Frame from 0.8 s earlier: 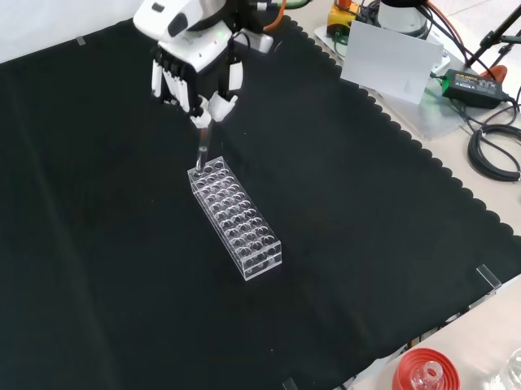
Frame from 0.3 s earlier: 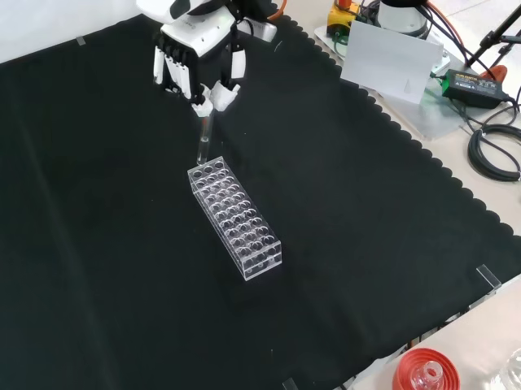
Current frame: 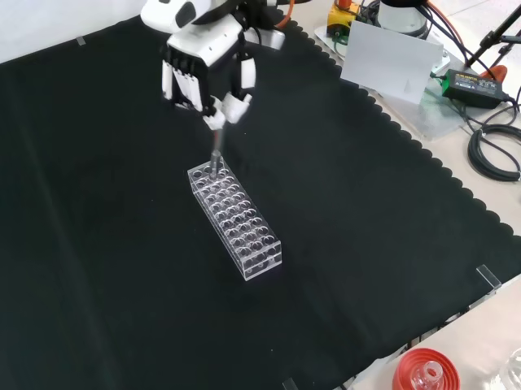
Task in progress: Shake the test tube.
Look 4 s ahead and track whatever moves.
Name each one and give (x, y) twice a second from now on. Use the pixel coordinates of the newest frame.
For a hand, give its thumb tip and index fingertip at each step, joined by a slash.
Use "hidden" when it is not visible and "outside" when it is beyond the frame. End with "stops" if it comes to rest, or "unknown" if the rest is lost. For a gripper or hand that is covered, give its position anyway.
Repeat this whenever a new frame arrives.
clear test tube: (217, 148) (257, 180) (212, 142) (203, 129) (223, 151) (231, 160) (221, 154) (215, 154) (210, 154)
white and black robot hand: (227, 115)/(217, 124) (264, 141)/(256, 154) (223, 114)/(213, 123) (213, 102)/(203, 110) (232, 120)/(222, 130) (239, 131)/(229, 141) (230, 128)/(221, 137) (225, 127)/(215, 136) (220, 126)/(210, 134)

